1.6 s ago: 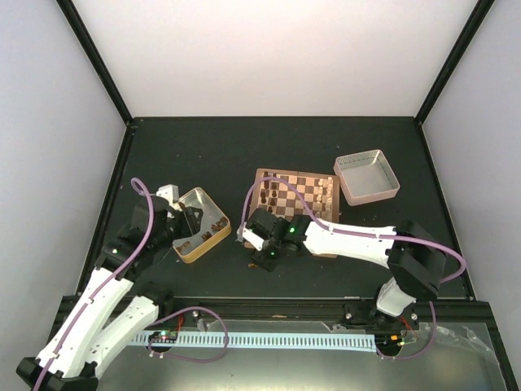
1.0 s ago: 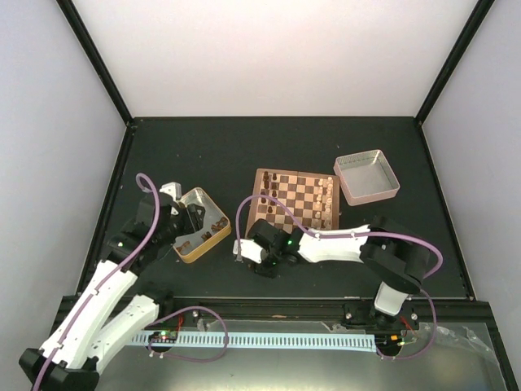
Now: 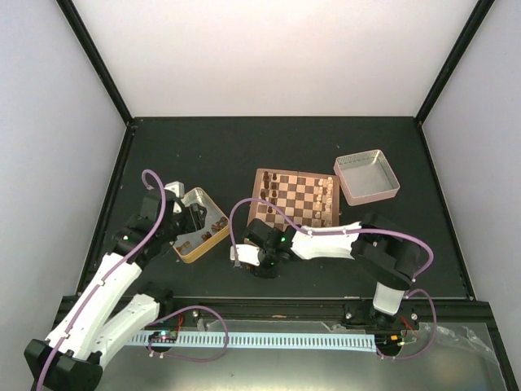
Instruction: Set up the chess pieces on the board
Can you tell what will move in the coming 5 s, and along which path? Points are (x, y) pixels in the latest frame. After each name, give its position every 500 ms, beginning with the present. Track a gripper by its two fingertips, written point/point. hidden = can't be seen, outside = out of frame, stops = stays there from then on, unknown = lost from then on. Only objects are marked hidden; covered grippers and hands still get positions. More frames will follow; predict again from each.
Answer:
left gripper: (204, 222)/(207, 209) (206, 223)/(208, 210) (207, 224)/(210, 211) (223, 231)/(226, 220) (240, 234)/(241, 227) (243, 234)/(243, 230) (254, 231)/(254, 228) (265, 229)/(266, 225) (272, 227)/(273, 223) (273, 227)/(275, 220) (267, 227)/(272, 218)
right gripper: (259, 274)/(253, 268) (258, 273)/(254, 268) (257, 272)/(254, 268) (263, 269)/(260, 265) (247, 239)/(245, 234) (247, 239)/(245, 232) (270, 229)/(269, 218) (294, 218)/(293, 204) (306, 213)/(305, 197) stops

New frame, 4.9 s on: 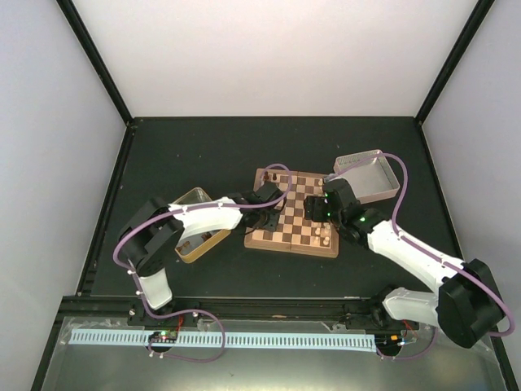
dark chess pawn: hidden hidden hidden hidden hidden hidden hidden (260, 201) (272, 207) (274, 209) (273, 232)
left gripper: (272, 228)/(277, 218) (234, 222)/(240, 215) (196, 216)/(204, 212) (191, 211)/(198, 208) (188, 211)/(194, 208) (185, 211)/(190, 208) (220, 205)/(222, 202) (260, 205)/(260, 201) (272, 213)/(272, 208) (274, 214)/(274, 210) (269, 217)/(269, 212)
right gripper: (304, 216)/(304, 200) (305, 221)/(304, 209) (305, 225)/(303, 217) (307, 224)/(304, 216) (306, 224)/(304, 217) (304, 225)/(302, 217) (290, 213)/(289, 207) (276, 199)/(276, 195) (270, 200)/(270, 195) (271, 204)/(271, 200) (274, 212)/(273, 208)

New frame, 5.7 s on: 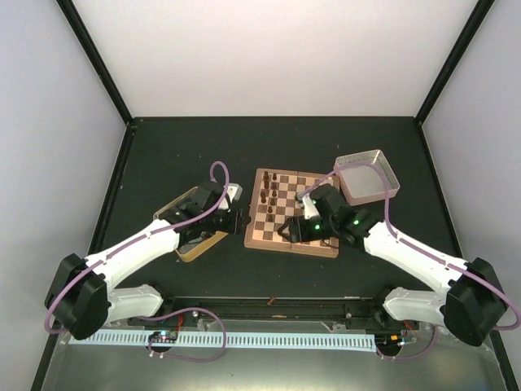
dark chess pawn: (271, 301) (271, 301) (270, 301) (270, 301) (270, 301) (268, 272) (267, 241) (267, 232) (267, 223) (268, 217) hidden
left gripper: (249, 223)/(250, 218) (241, 226)/(242, 220) (234, 229)/(235, 222) (226, 232)/(227, 224) (223, 231)/(225, 223) (229, 237)/(232, 228) (238, 242)/(241, 233) (249, 235)/(251, 227) (260, 229)/(261, 222) (267, 224)/(267, 220) (265, 229)/(268, 227)
right gripper: (279, 235)/(278, 231) (276, 267)/(272, 264) (273, 300)/(265, 297) (272, 302)/(266, 300) (271, 301)/(267, 300) (269, 271)/(267, 268) (268, 240)/(266, 236) (267, 231)/(266, 227) (267, 223)/(266, 219) (275, 217)/(273, 211) (296, 215)/(293, 208)

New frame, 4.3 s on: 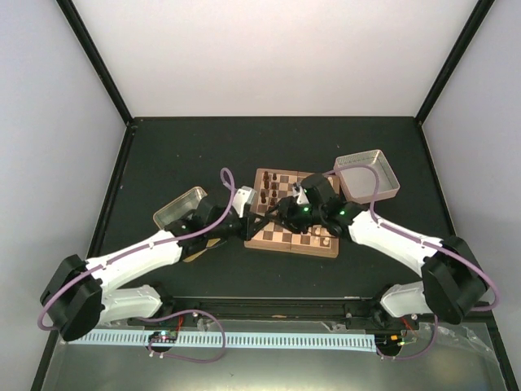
yellow metal tin: (192, 224) (192, 224) (192, 224) (192, 224) (192, 224) (192, 224) (192, 224) (188, 225) (181, 227) (179, 228) (183, 226)
dark brown chess piece: hidden hidden (215, 226) (215, 226) (215, 226) hidden (215, 226) (212, 225) (206, 224) (204, 223) (207, 220)
left gripper: (268, 222)/(267, 218) (266, 227)/(268, 225) (265, 232)/(269, 229) (266, 231)/(272, 228) (268, 231)/(274, 227) (240, 229)/(247, 226) (212, 210)/(220, 208) (189, 195)/(199, 193) (172, 193)/(183, 191) (167, 197)/(177, 194) (169, 202)/(178, 199)
right gripper: (268, 218)/(266, 213) (288, 216)/(286, 209) (305, 215)/(303, 206) (307, 216)/(304, 208) (308, 217)/(304, 209) (307, 218)/(304, 209) (305, 216)/(302, 208) stops

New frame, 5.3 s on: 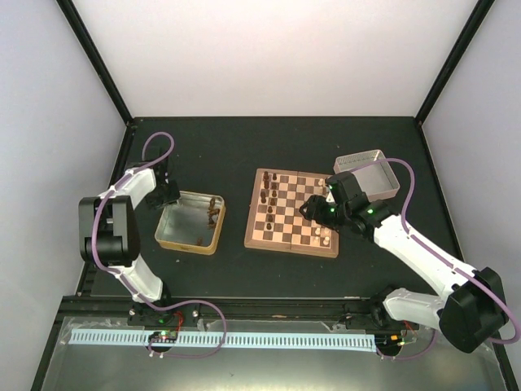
yellow metal tin: (190, 222) (198, 213) stops
dark chess pawn: (212, 223) (215, 207) (216, 203) (216, 203) (216, 203) (216, 203) (217, 203) hidden hidden hidden hidden
dark brown chess piece: (213, 213) (217, 199) (218, 195) hidden hidden hidden hidden hidden hidden hidden hidden
left gripper: (169, 204)/(178, 200) (169, 207)/(178, 203) (193, 200)/(202, 196) (206, 201)/(214, 197) (215, 201)/(222, 197) (219, 200)/(225, 197) (230, 205)/(235, 203) (264, 237)/(268, 235) (266, 239)/(270, 236) (268, 240)/(273, 237) (242, 221)/(250, 217)

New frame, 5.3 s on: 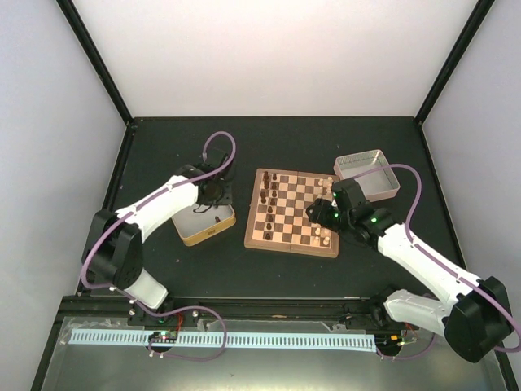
left gripper: (222, 204)/(230, 202) (218, 210)/(226, 207) (219, 210)/(226, 207) (220, 206)/(225, 204) (220, 206)/(224, 203) (228, 206)/(231, 202) (253, 206)/(253, 201) (255, 207)/(254, 200) (248, 205)/(247, 192) (223, 199)/(228, 186) (214, 203)/(220, 188)
right gripper: (309, 218)/(306, 209) (309, 218)/(306, 209) (309, 218)/(306, 209) (309, 218)/(306, 209) (304, 216)/(301, 209) (281, 206)/(280, 201) (257, 192)/(257, 186) (254, 198)/(254, 192) (259, 195)/(258, 191) (268, 193)/(266, 188) (263, 205)/(260, 201)

